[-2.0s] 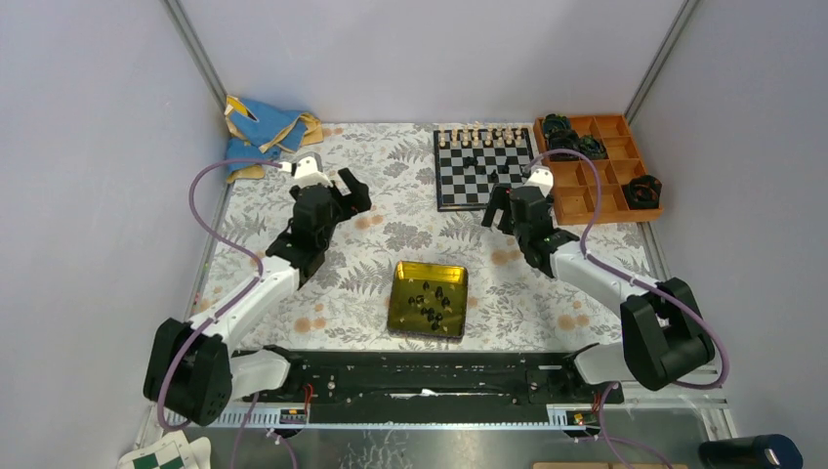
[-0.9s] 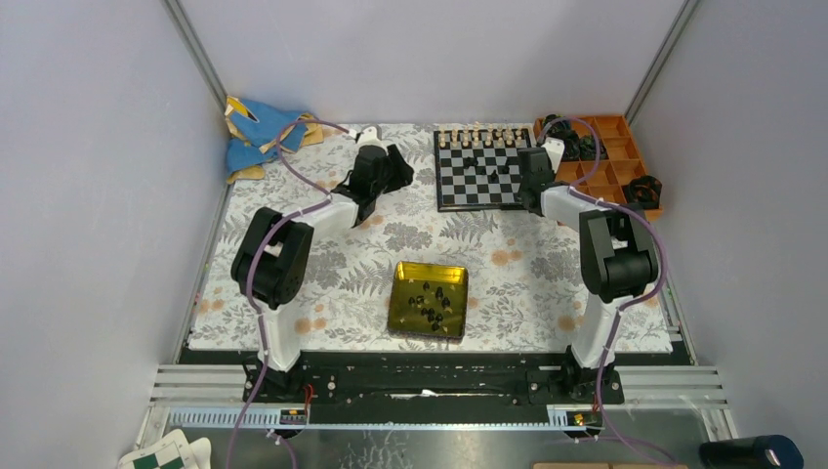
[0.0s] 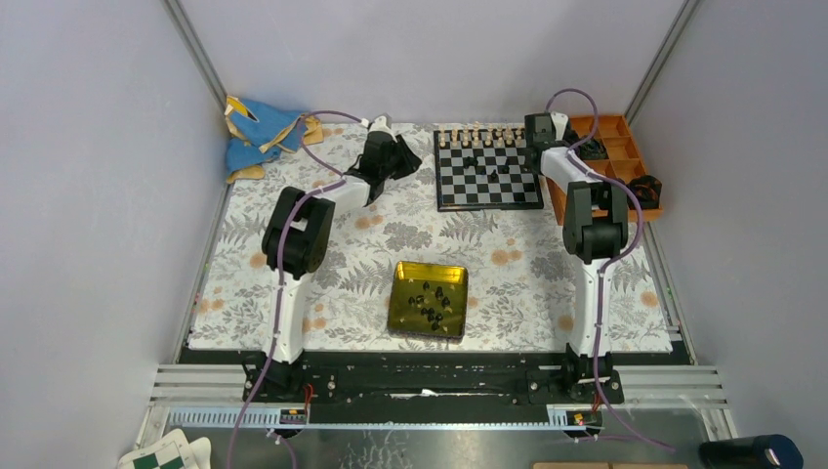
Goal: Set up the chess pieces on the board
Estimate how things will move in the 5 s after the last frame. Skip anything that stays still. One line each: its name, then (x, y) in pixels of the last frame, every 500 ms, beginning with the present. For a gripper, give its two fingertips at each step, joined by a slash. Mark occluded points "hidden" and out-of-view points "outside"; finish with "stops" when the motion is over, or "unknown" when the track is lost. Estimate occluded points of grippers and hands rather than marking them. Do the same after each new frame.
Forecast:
chessboard with pieces: (488, 170) (487, 170) (482, 169) (478, 169) (473, 168) (465, 168) (454, 170) (444, 174) (432, 179) (425, 182) (423, 184)
black chess piece: (506, 167) (505, 167) (501, 167) (497, 166) (492, 166) (485, 166) (475, 166) (463, 170) (451, 176) (445, 179) (442, 181)
robot's left gripper: (408, 161)/(415, 158) (410, 164)/(416, 161) (415, 164)/(418, 162) (415, 163)/(417, 162) (411, 166)/(413, 165) (407, 166)/(408, 165) (396, 174)/(397, 174) (387, 183)/(387, 183) (374, 189)/(374, 189) (367, 192)/(368, 191) (365, 193)/(366, 192)
robot's right gripper: (542, 170)/(542, 170) (540, 170)/(540, 170) (538, 167)/(538, 167) (530, 168)/(530, 168) (524, 168)/(524, 168) (517, 168)/(517, 168) (504, 170)/(504, 170) (493, 173)/(493, 173) (482, 184)/(482, 184) (477, 194)/(477, 194) (476, 197)/(476, 197)

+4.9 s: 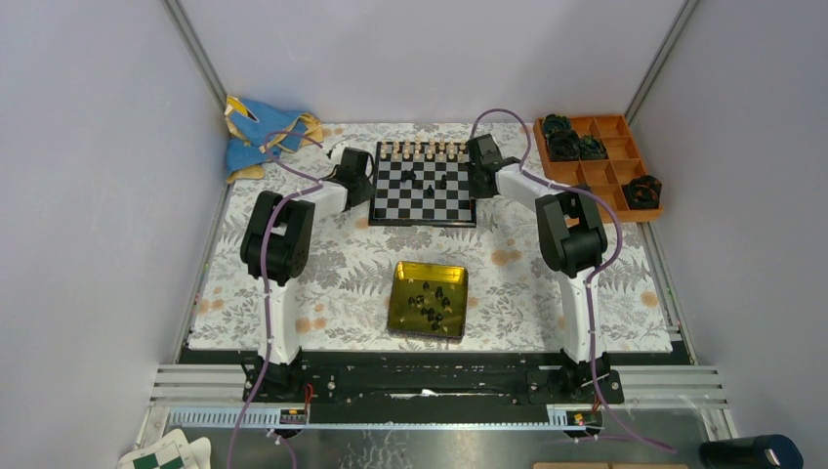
robot's left gripper: (365, 193)/(366, 192) (364, 198)/(366, 197) (349, 207)/(372, 195) (343, 217)/(365, 204) (342, 215)/(363, 201) (342, 211)/(360, 198) (346, 210)/(361, 199) (356, 207)/(369, 199) (363, 208)/(376, 200) (361, 210)/(372, 203) (352, 210)/(360, 205)
robot's right gripper: (476, 197)/(476, 197) (477, 198)/(480, 198) (477, 193)/(495, 192) (465, 183)/(484, 180) (447, 174)/(465, 170) (444, 175)/(461, 171) stops

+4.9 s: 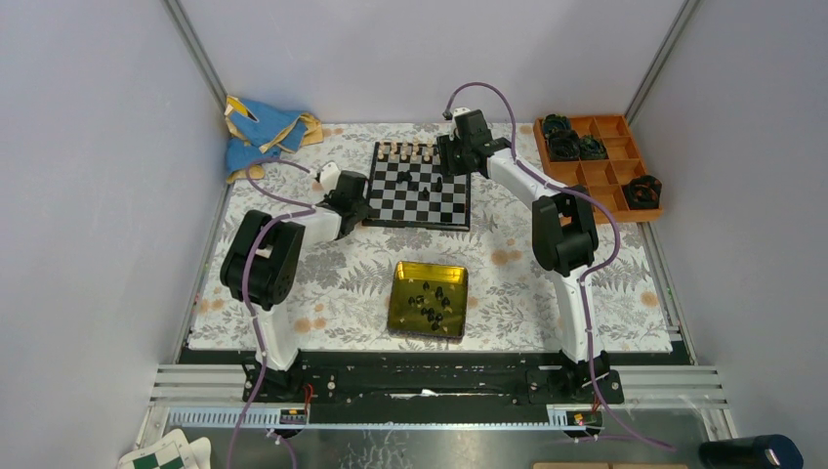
robot's left gripper: (352, 211)/(360, 205) (347, 216)/(355, 210) (339, 213)/(350, 204) (335, 212)/(339, 209) (345, 209)/(345, 209) (356, 213)/(356, 213) (358, 218)/(358, 218) (361, 221)/(361, 221) (349, 223)/(360, 215) stops

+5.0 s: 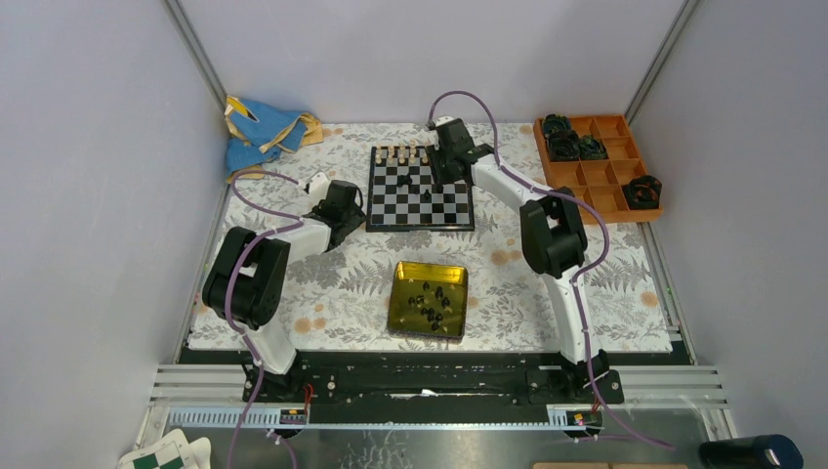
black chess piece: (439, 187) (439, 187) (439, 187) (443, 180) (452, 170) (450, 176) (446, 188) (435, 201) (416, 212) stops
robot's left gripper: (344, 223)/(356, 213) (343, 223)/(356, 213) (343, 223)/(356, 213) (343, 223)/(355, 213) (338, 223)/(355, 208) (329, 222)/(354, 201) (331, 225)/(357, 205) (335, 232)/(362, 213) (335, 238)/(363, 220) stops
robot's right gripper: (436, 180)/(447, 176) (439, 181)/(442, 180) (440, 181)/(443, 180) (441, 171)/(444, 170) (450, 158)/(453, 157) (458, 169)/(461, 168) (454, 180)/(458, 179) (433, 197)/(436, 195) (415, 206)/(418, 205) stops

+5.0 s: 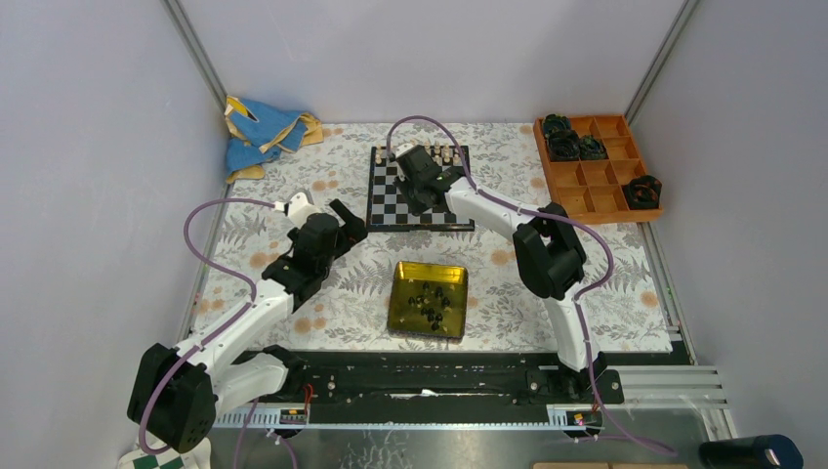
robot's right gripper: (414, 207)/(416, 205) (411, 201)/(414, 199) (411, 209)/(414, 207) (412, 211)/(415, 209) (411, 212)/(418, 208) (408, 209)/(418, 204) (412, 206)/(423, 201) (429, 219)/(455, 207) (445, 208)/(478, 201) (437, 230)/(461, 223) (432, 264)/(451, 255)

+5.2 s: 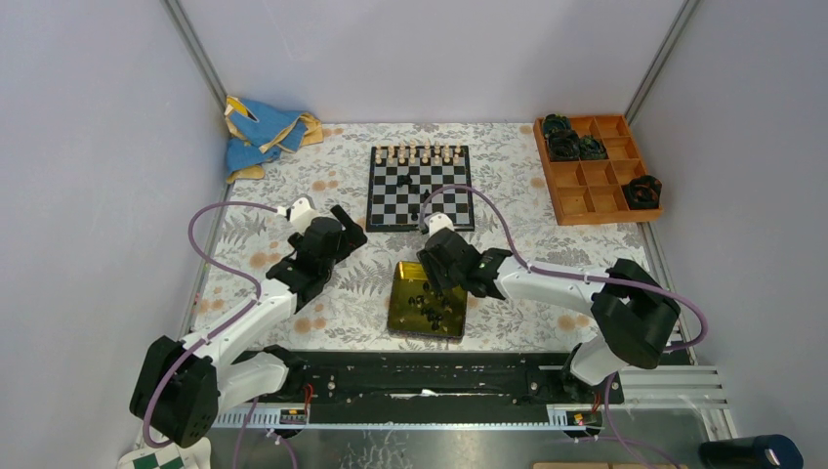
robot's right gripper: (432, 278)/(450, 268) (433, 288)/(448, 279) (435, 289)/(443, 284) (437, 288)/(440, 287) (438, 289)/(440, 287) (438, 290)/(440, 289) (433, 284)/(436, 283) (423, 266)/(425, 264) (419, 245)/(421, 244) (425, 226)/(428, 224) (426, 217)/(428, 216)

